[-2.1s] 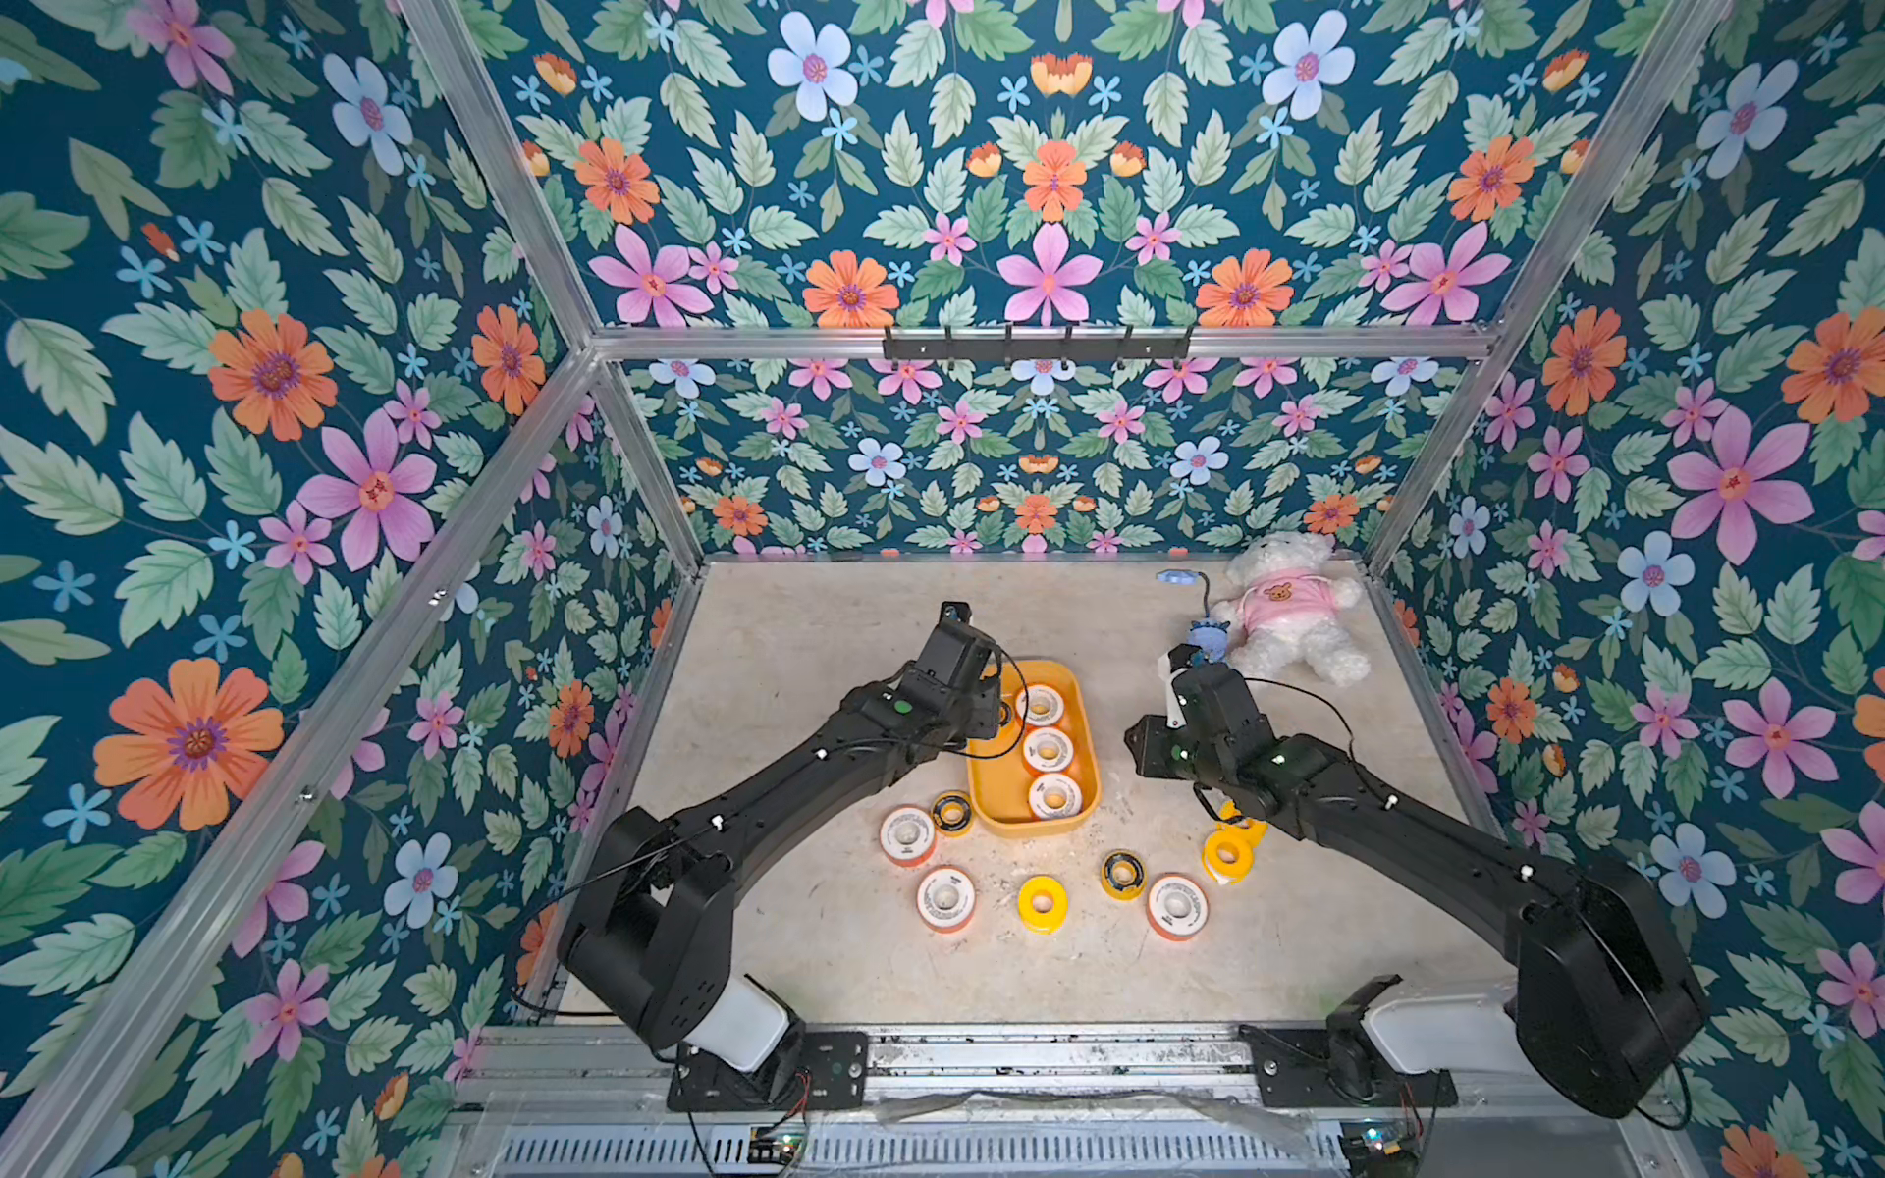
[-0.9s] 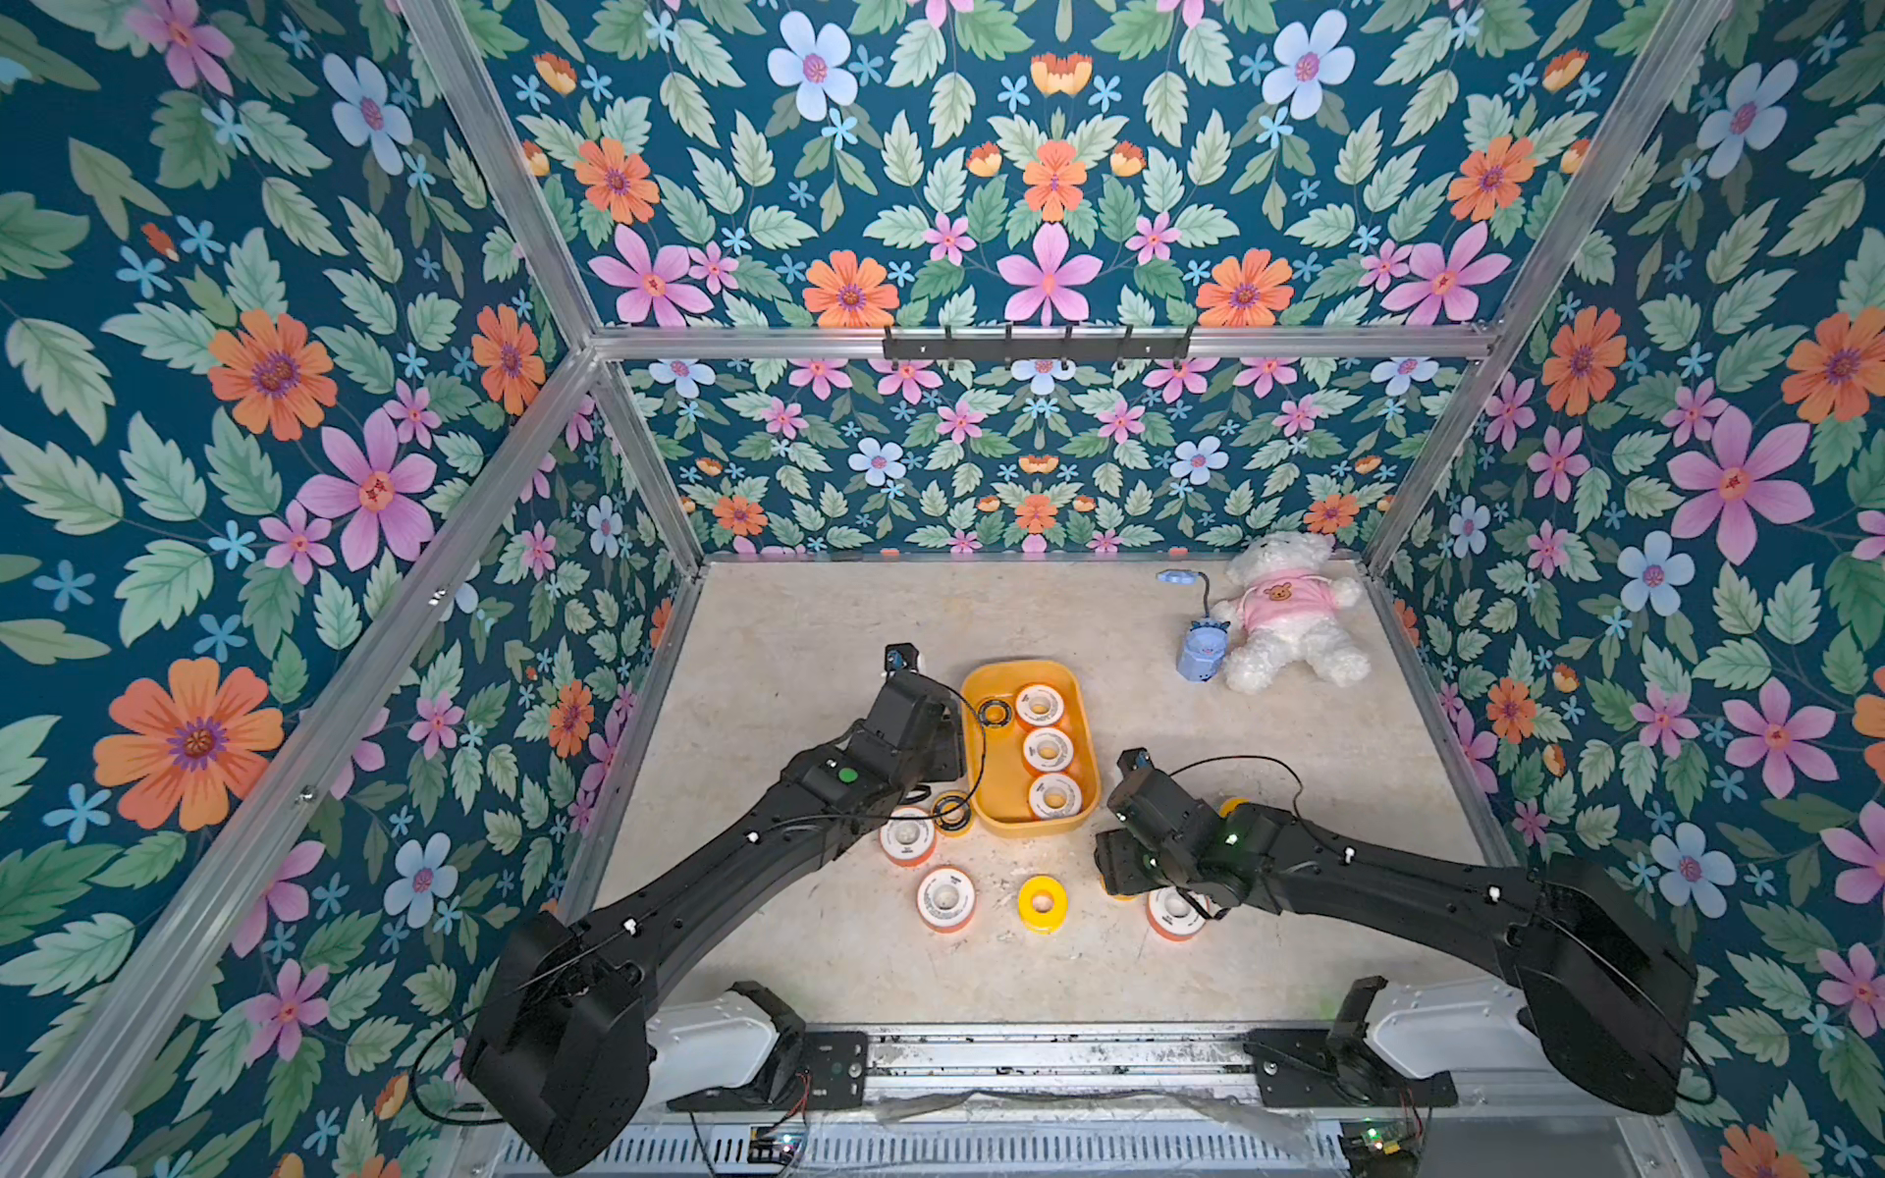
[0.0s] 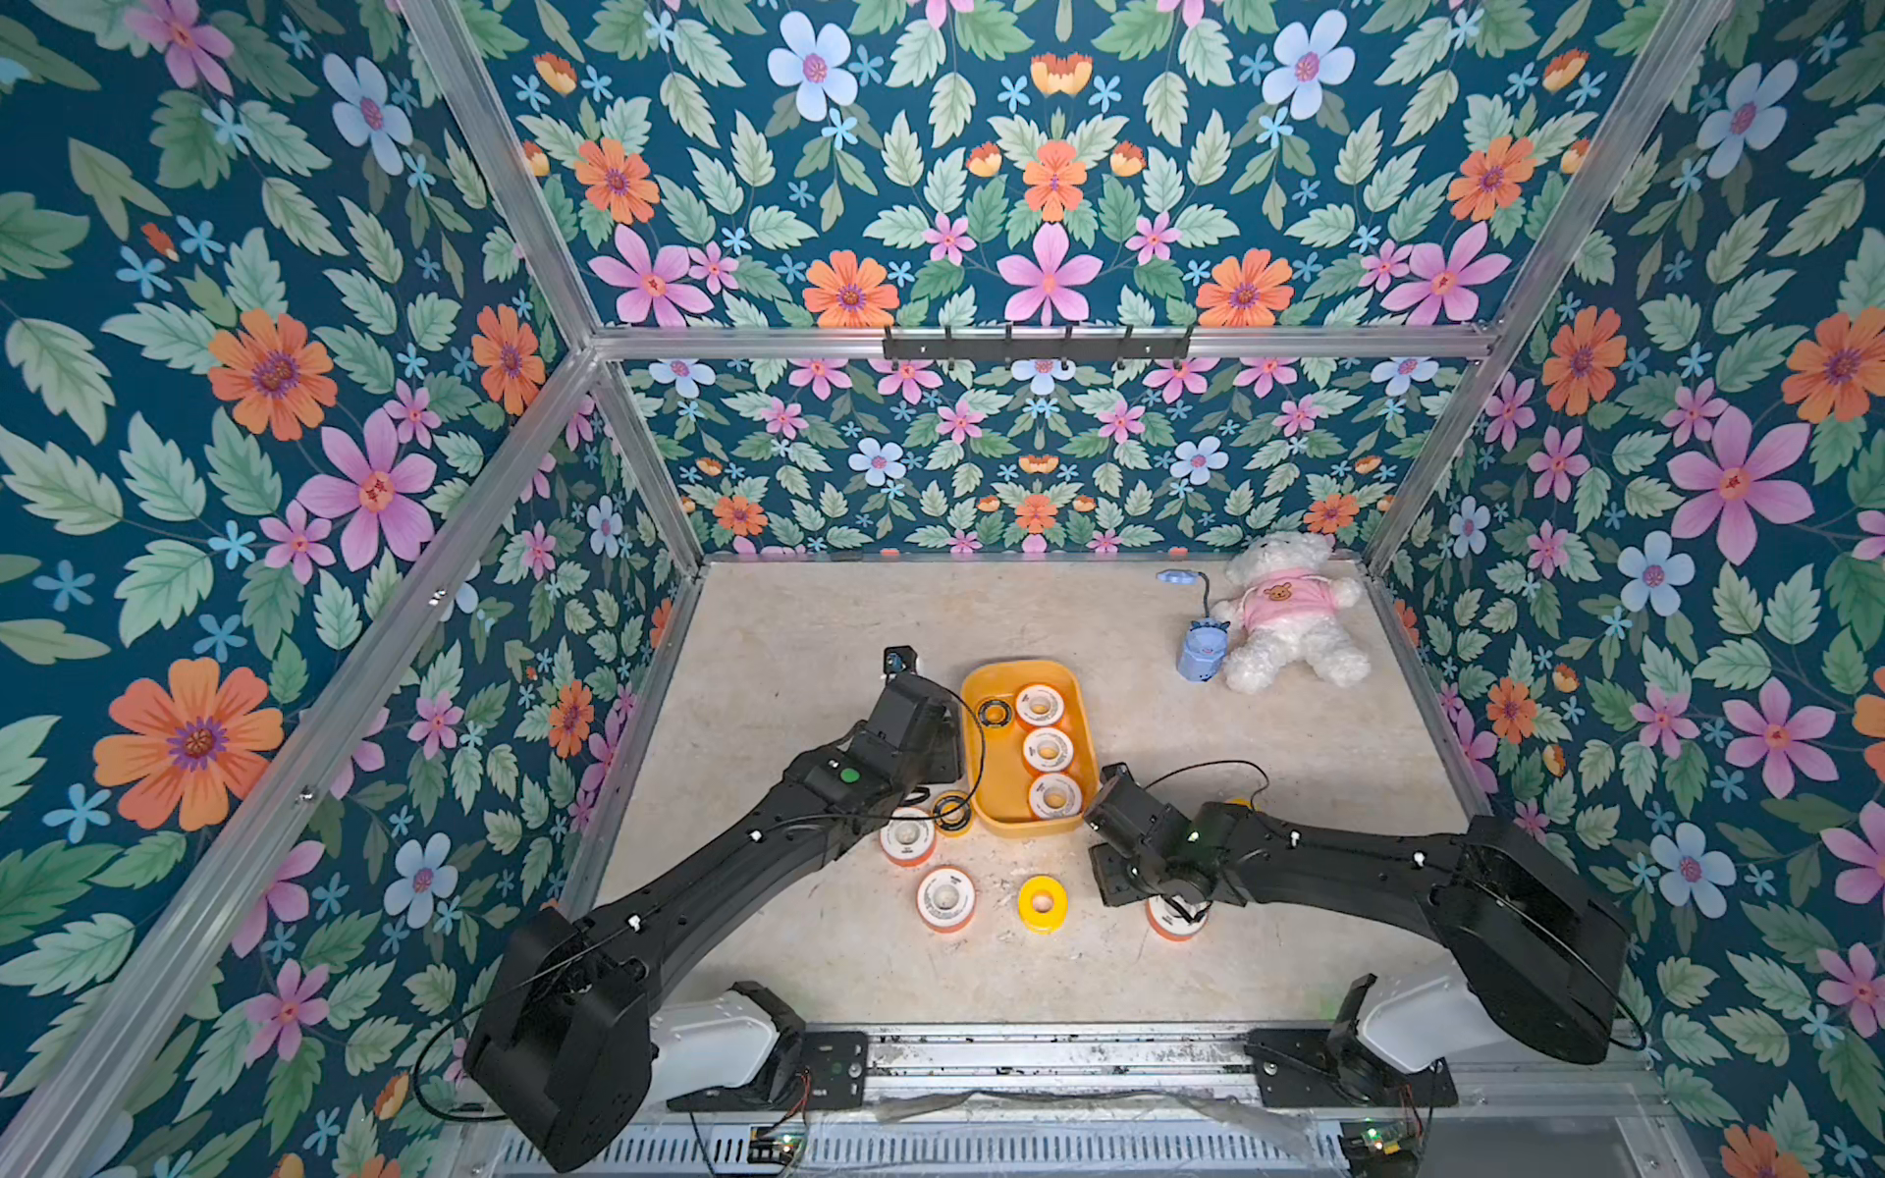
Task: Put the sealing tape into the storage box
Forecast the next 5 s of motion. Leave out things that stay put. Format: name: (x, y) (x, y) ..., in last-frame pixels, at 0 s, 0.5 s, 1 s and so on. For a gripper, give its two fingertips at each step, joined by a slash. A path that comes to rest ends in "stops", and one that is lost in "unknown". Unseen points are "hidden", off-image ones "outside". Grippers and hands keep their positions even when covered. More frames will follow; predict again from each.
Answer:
right gripper: (1093, 860)/(1107, 901) (1090, 863)/(1104, 901) (1091, 853)/(1106, 892) (1071, 816)/(1087, 853) (1024, 759)/(1043, 793) (991, 721)/(1011, 753) (983, 720)/(1000, 752) (980, 725)/(994, 758) stops

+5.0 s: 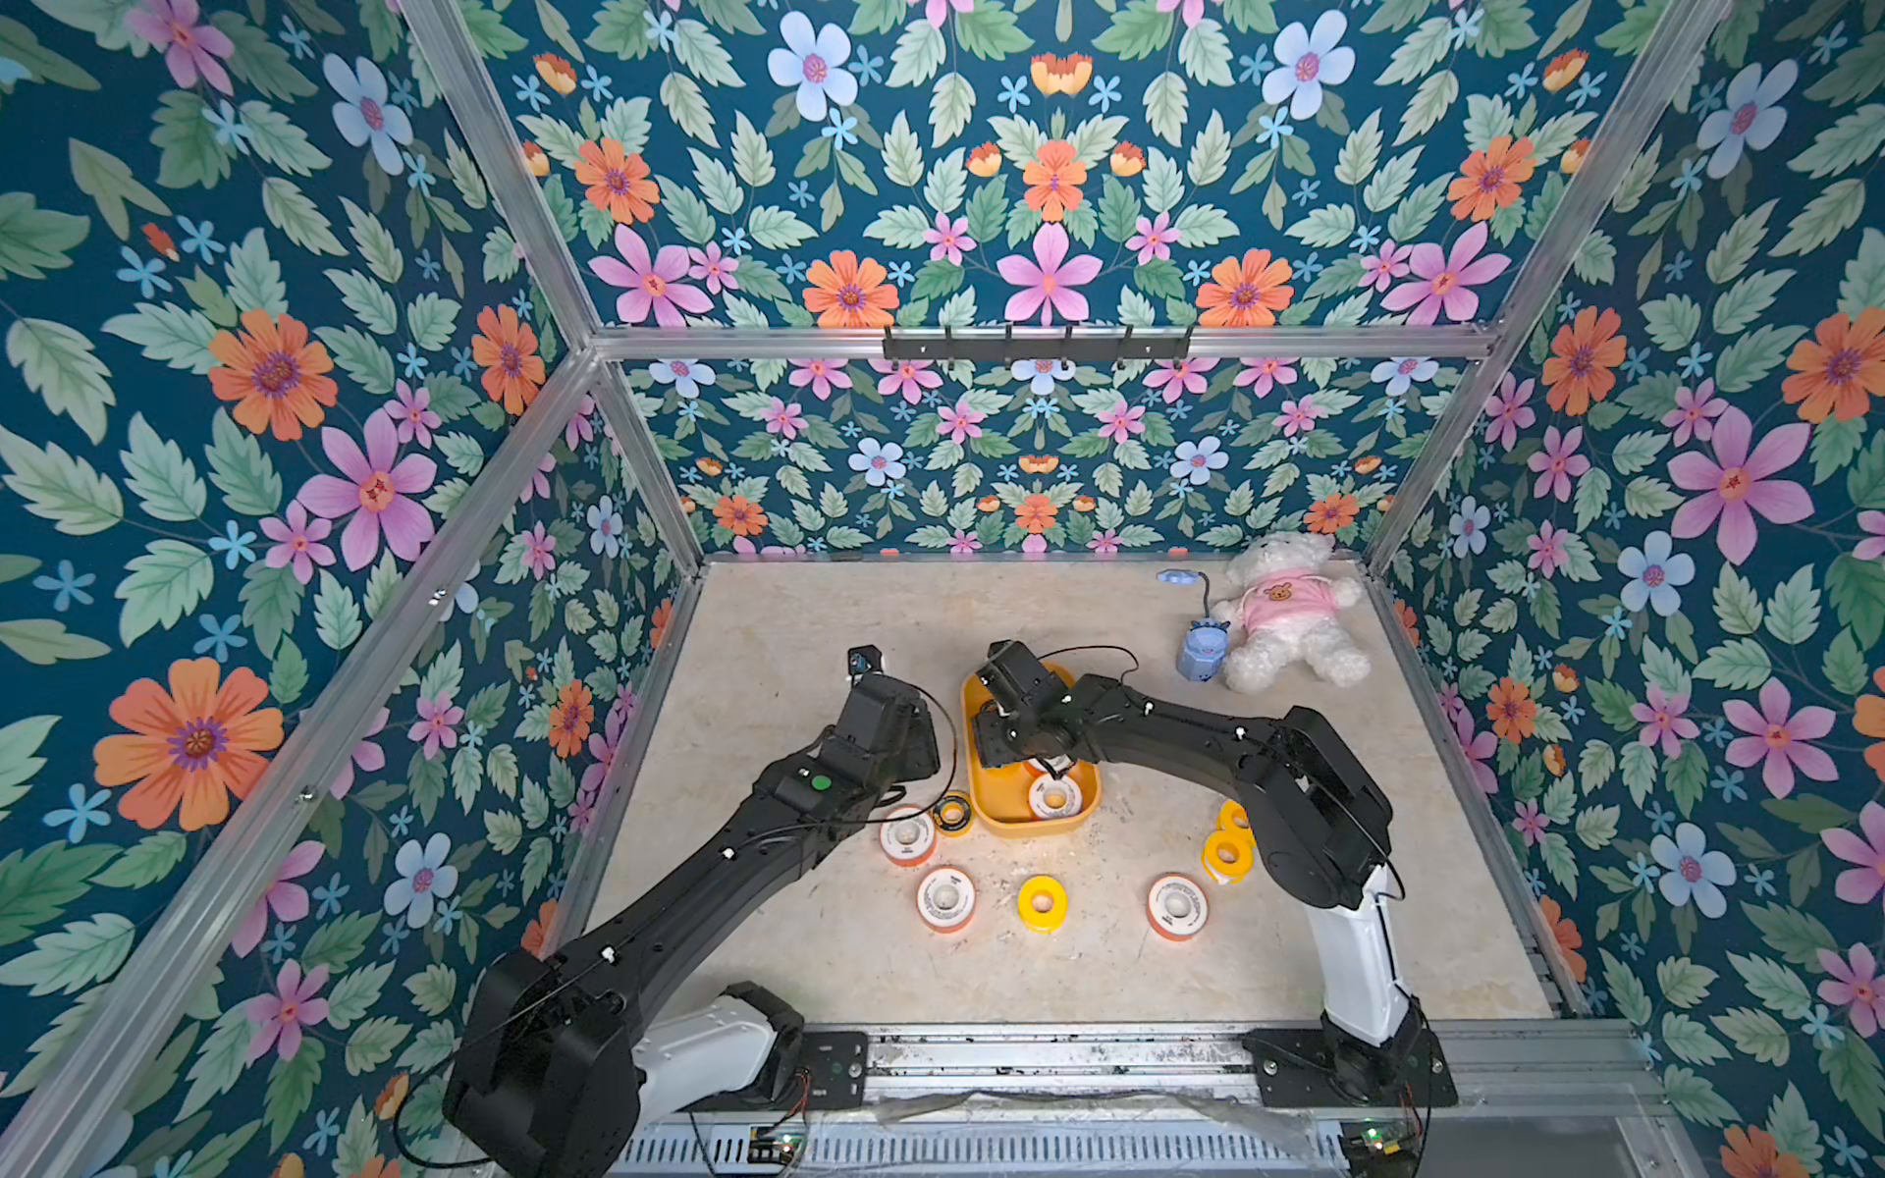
white and orange tape roll: hidden hidden (1040, 704) (1042, 704) (1059, 700) (1076, 696) (1078, 695) (1078, 695) (1072, 695) stops
black and yellow tape roll: hidden (993, 713) (993, 713) (997, 710) (1015, 701) (1032, 696) (1034, 695) (1034, 695) (1029, 696) stops
left gripper: (934, 733)/(934, 772) (934, 745)/(934, 786) (939, 763)/(936, 807) (949, 778)/(941, 819) (962, 789)/(953, 828) (976, 797)/(965, 833) (985, 803)/(974, 839) (987, 807)/(975, 842) (989, 792)/(978, 828) (992, 774)/(981, 809) (997, 757)/(985, 793)
right gripper: (978, 730)/(990, 766) (1013, 701)/(1022, 736) (1060, 698)/(1064, 734) (1076, 703)/(1076, 733) (1091, 706)/(1091, 731) (1105, 707)/(1105, 730) (1107, 707)/(1107, 730) (1107, 707)/(1107, 730) (1102, 707)/(1102, 730) stops

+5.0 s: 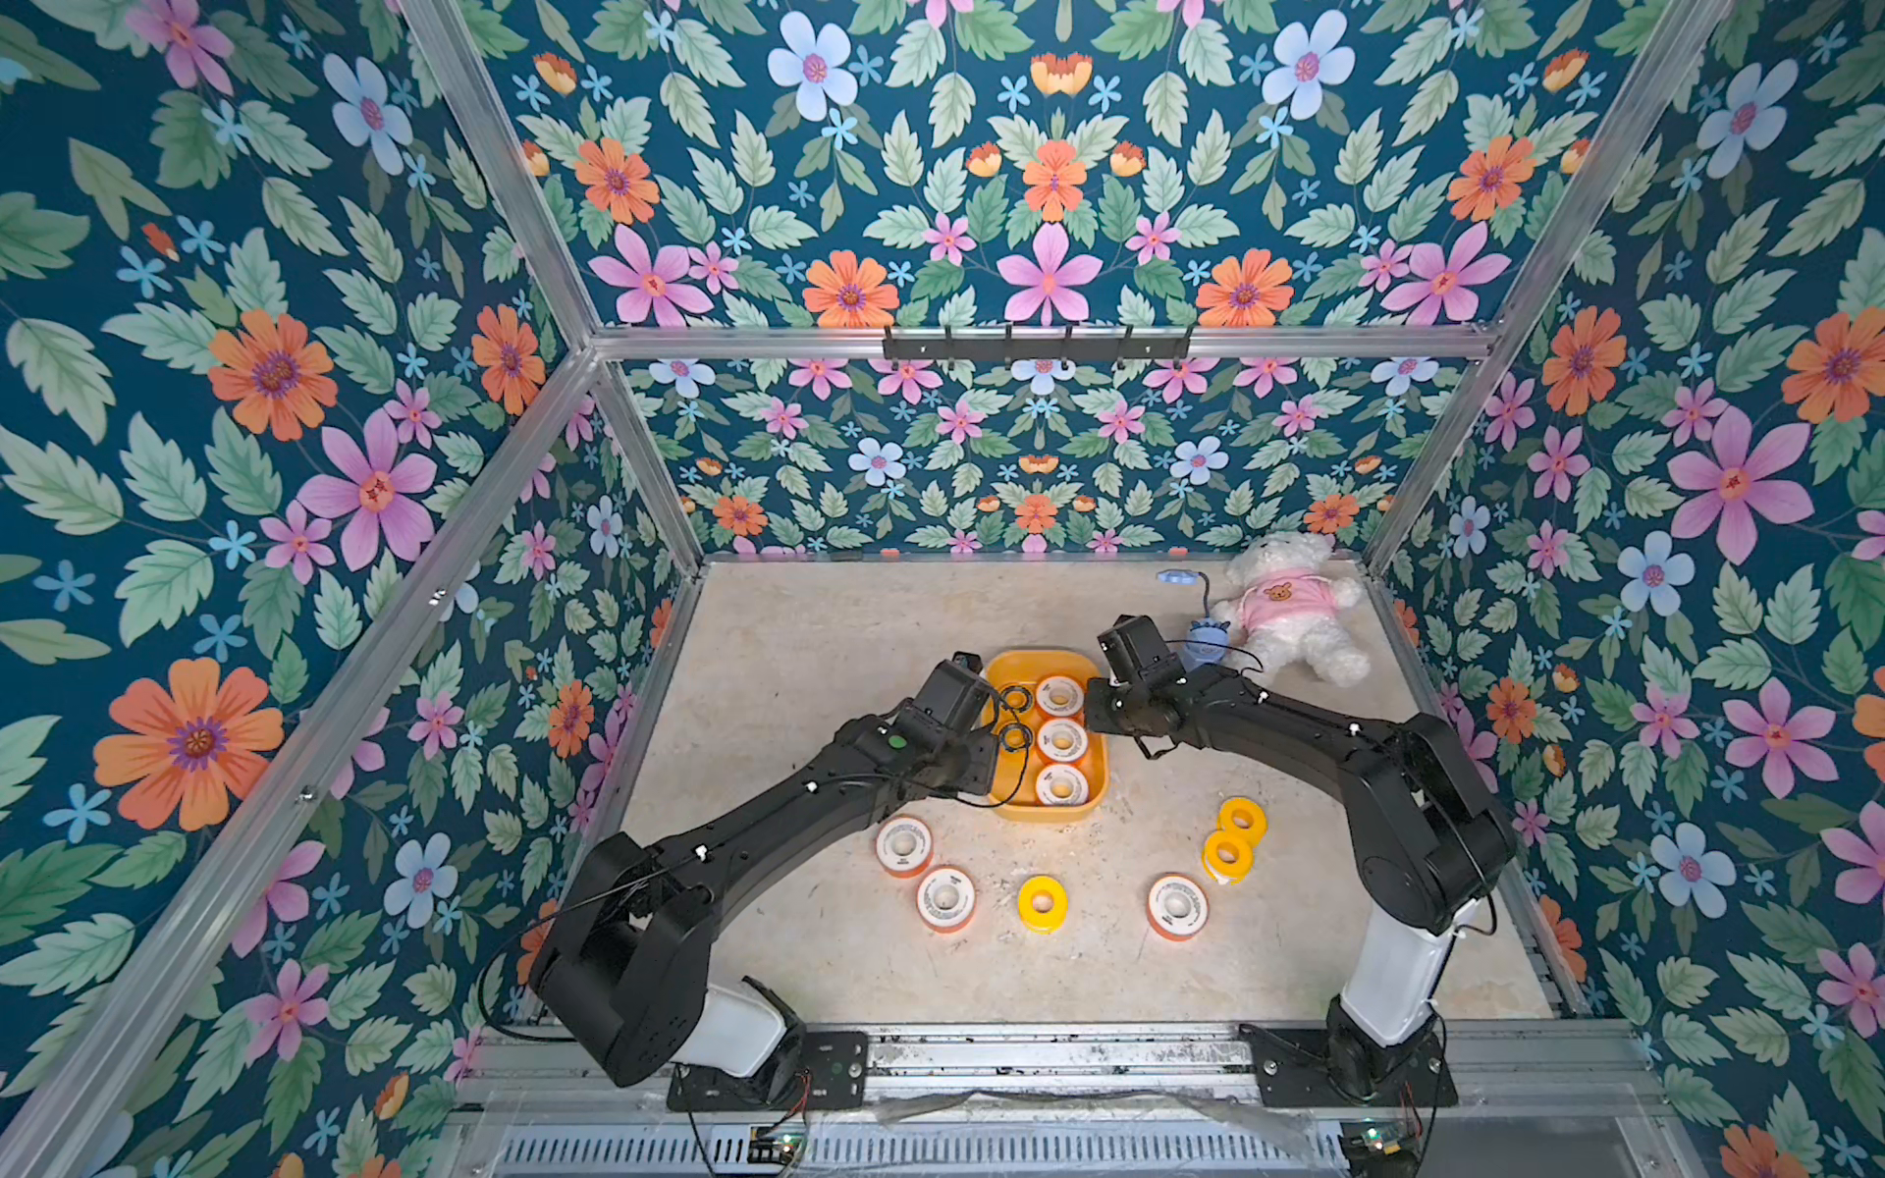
left gripper: (995, 757)/(984, 792) (1014, 764)/(1001, 798) (1032, 770)/(1018, 804) (1043, 776)/(1028, 808) (1044, 779)/(1031, 813) (1046, 775)/(1030, 811) (1046, 766)/(1028, 807) (1031, 751)/(1016, 795) (963, 733)/(963, 772) (954, 738)/(954, 776) (949, 744)/(949, 782)
right gripper: (1090, 707)/(1090, 730) (1089, 707)/(1089, 730) (1088, 707)/(1088, 730) (1087, 707)/(1087, 730) (1087, 707)/(1087, 730) (1088, 704)/(1088, 730) (1093, 695)/(1093, 727) (1102, 686)/(1104, 724) (1128, 719)/(1140, 760) (1133, 807)/(1149, 848) (1138, 867)/(1158, 911)

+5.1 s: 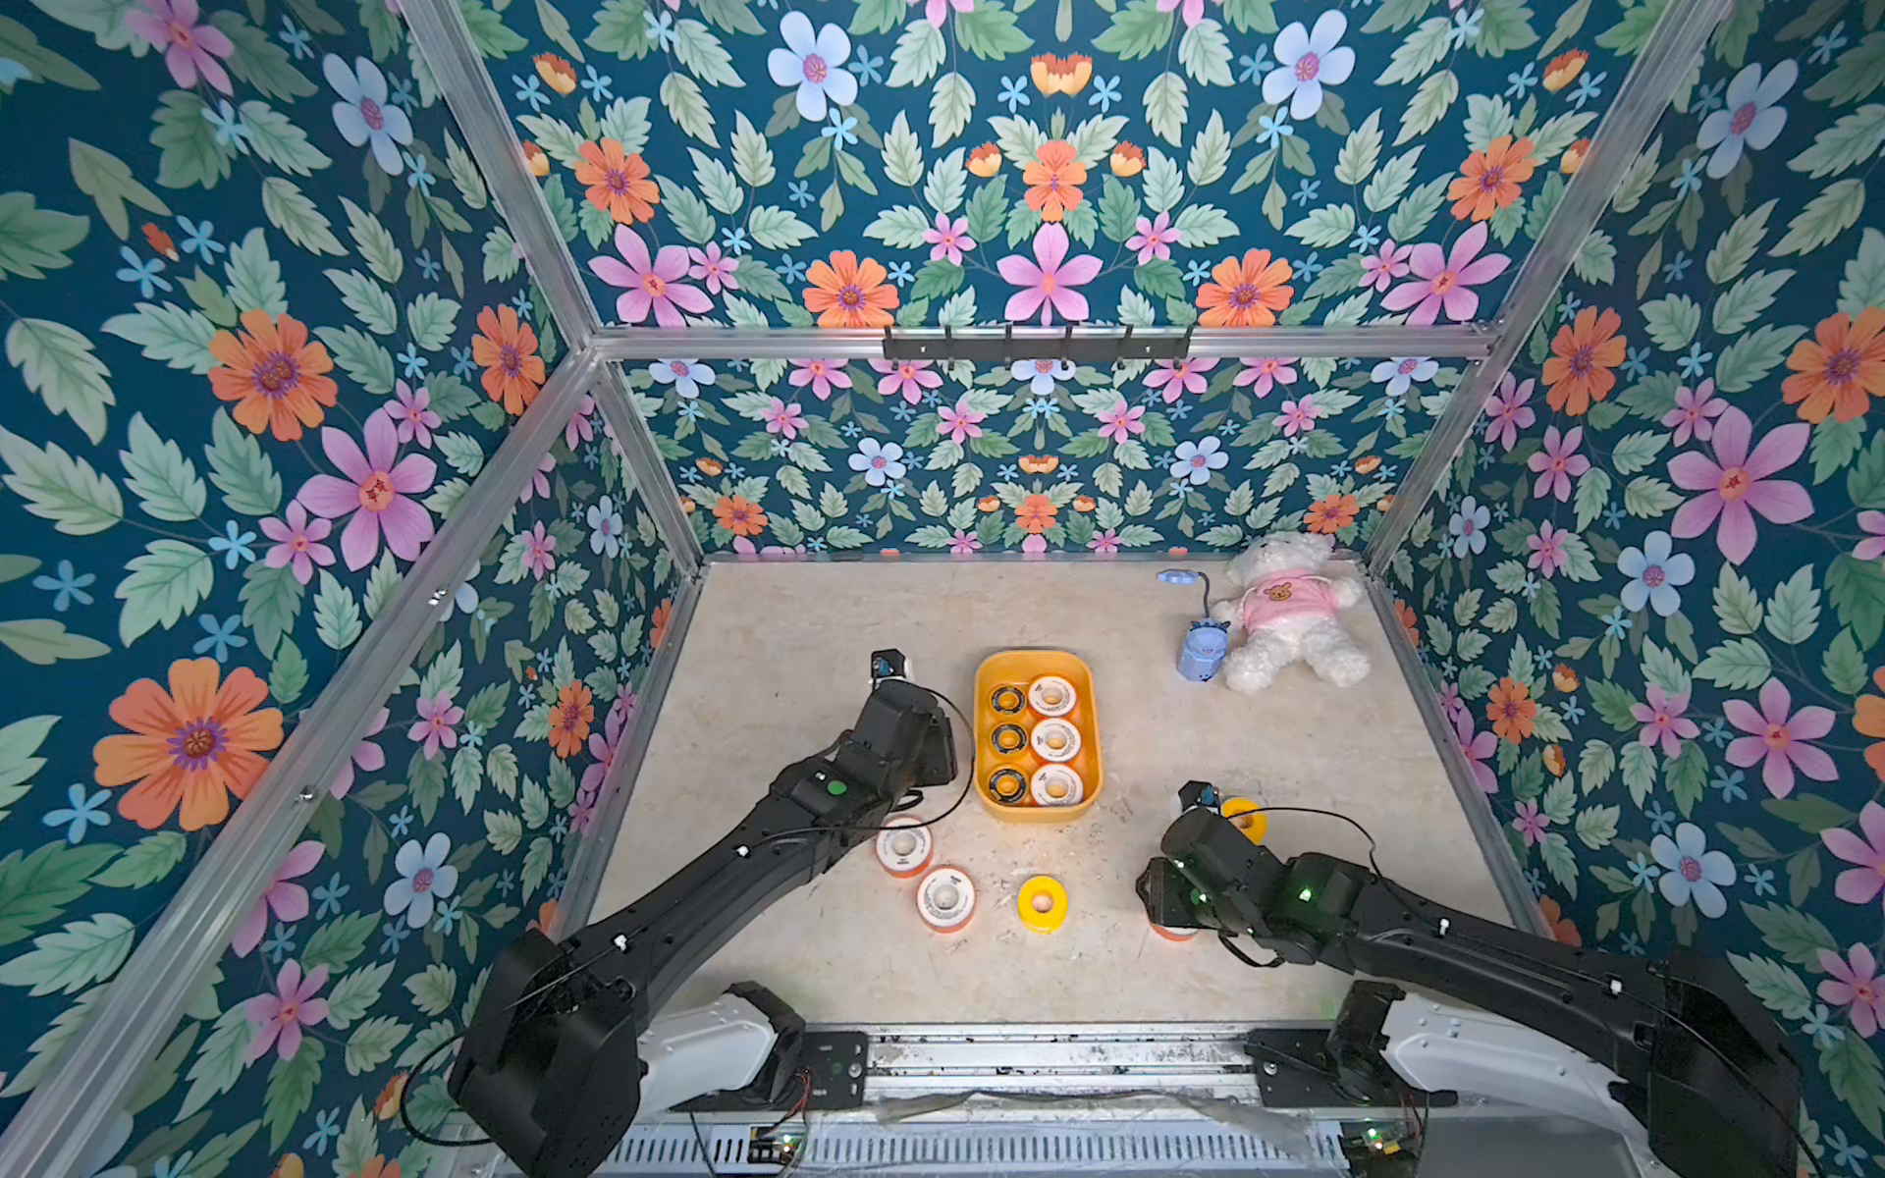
white and orange tape roll: (1175, 907) hidden hidden hidden hidden (1146, 771) (1097, 692) (1064, 675) (1053, 680) stops
right gripper: (1140, 881)/(1160, 925) (1140, 885)/(1155, 931) (1135, 881)/(1147, 927) (1125, 868)/(1137, 913) (1130, 833)/(1144, 876) (1123, 755)/(1141, 796) (1075, 676)/(1093, 717) (1046, 657)/(1056, 695) (1031, 659)/(1040, 696) stops

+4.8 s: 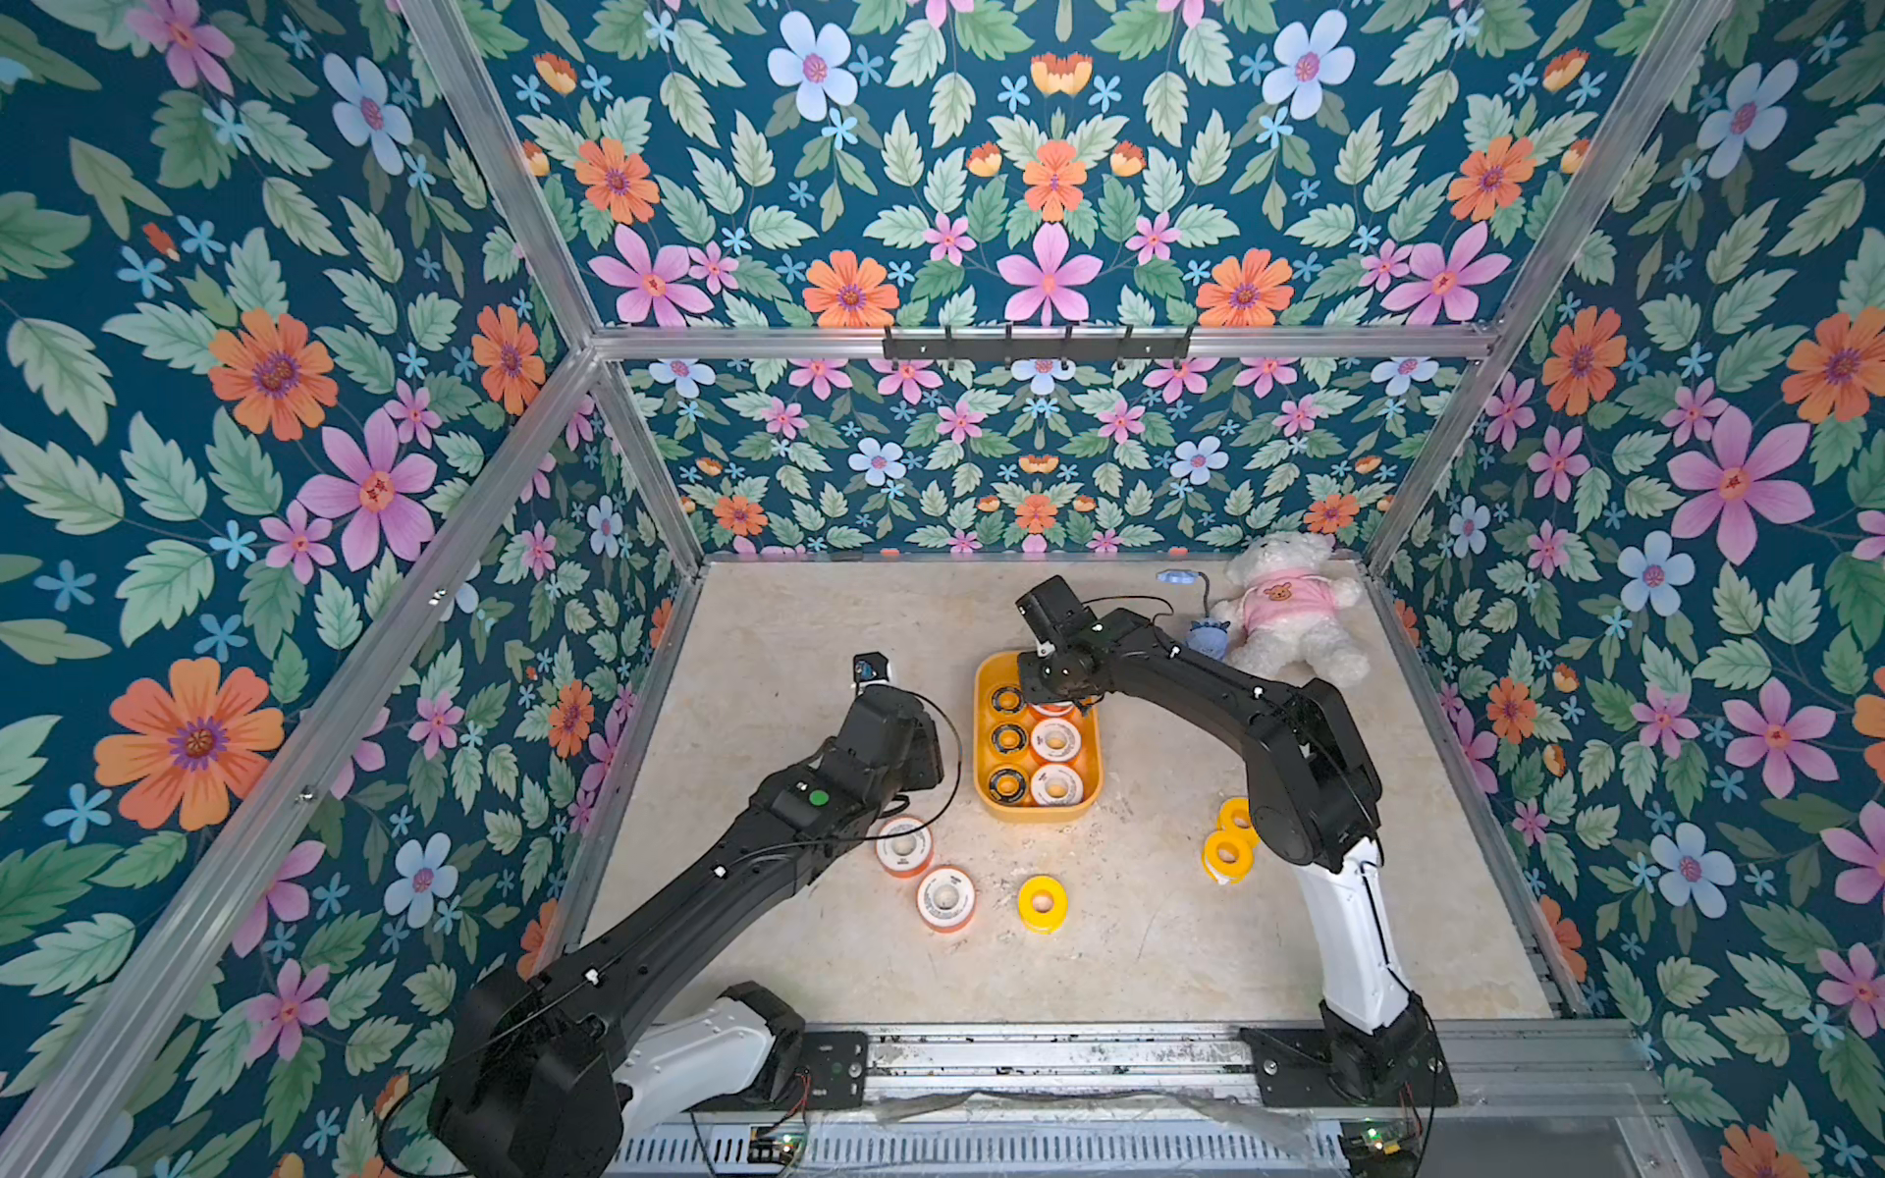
white and orange tape roll: (904, 845) (904, 845) (904, 845) (904, 845) (904, 845) (904, 845) (904, 845) (906, 841) (912, 806) (943, 767) (1001, 748)
left gripper: (937, 745)/(937, 783) (935, 745)/(935, 783) (927, 754)/(927, 794) (913, 793)/(911, 836) (908, 825)/(901, 870) (911, 827)/(899, 875) (916, 828)/(898, 876) (921, 821)/(900, 870) (925, 783)/(910, 835) (952, 743)/(942, 796) (1006, 724)/(998, 777)
right gripper: (1022, 666)/(1031, 701) (1018, 663)/(1029, 703) (1034, 650)/(1044, 690) (1074, 649)/(1084, 687) (1098, 659)/(1110, 697) (1094, 655)/(1106, 694) (1093, 655)/(1104, 694) (1091, 667)/(1102, 706) (1086, 687)/(1100, 720) (1085, 702)/(1099, 730) (1086, 707)/(1097, 733)

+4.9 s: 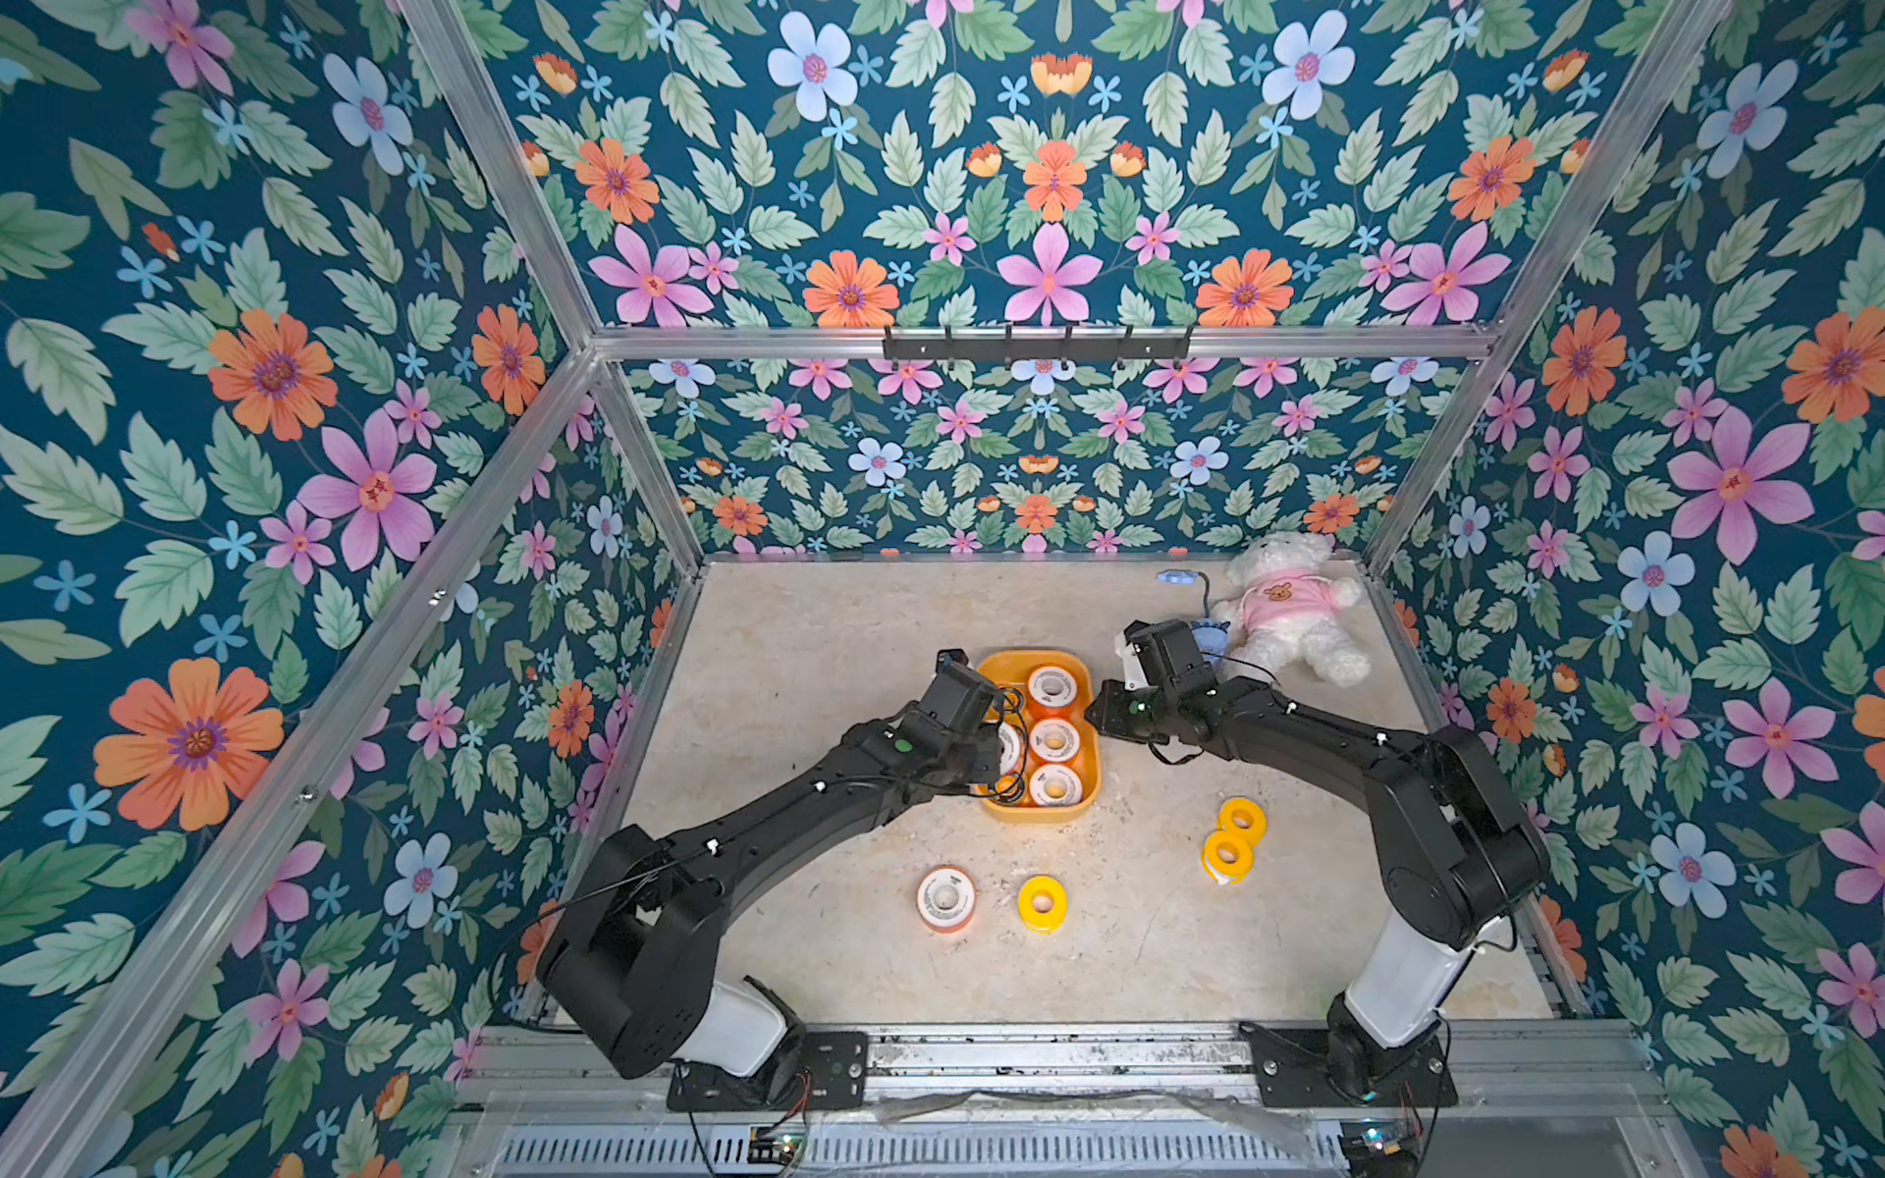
white and orange tape roll: (995, 748) (1025, 748) (1037, 742) (1039, 738) (1042, 734) (1043, 733) (1043, 733) (1043, 733) (1043, 733) hidden hidden
left gripper: (1001, 724)/(993, 777) (1025, 724)/(1019, 775) (1040, 719)/(1034, 769) (1045, 715)/(1036, 763) (1050, 711)/(1039, 758) (1051, 710)/(1040, 757) (1053, 706)/(1041, 755) (1054, 691)/(1043, 741) (1021, 693)/(1014, 743) (948, 717)/(945, 762) (889, 737)/(889, 777)
right gripper: (1087, 707)/(1099, 733) (1081, 710)/(1093, 733) (1078, 710)/(1090, 733) (1077, 710)/(1088, 733) (1075, 710)/(1087, 733) (1077, 710)/(1089, 733) (1078, 710)/(1090, 733) (1080, 701)/(1094, 729) (1086, 705)/(1105, 737) (1023, 762)/(1052, 798) (955, 835)/(991, 872)

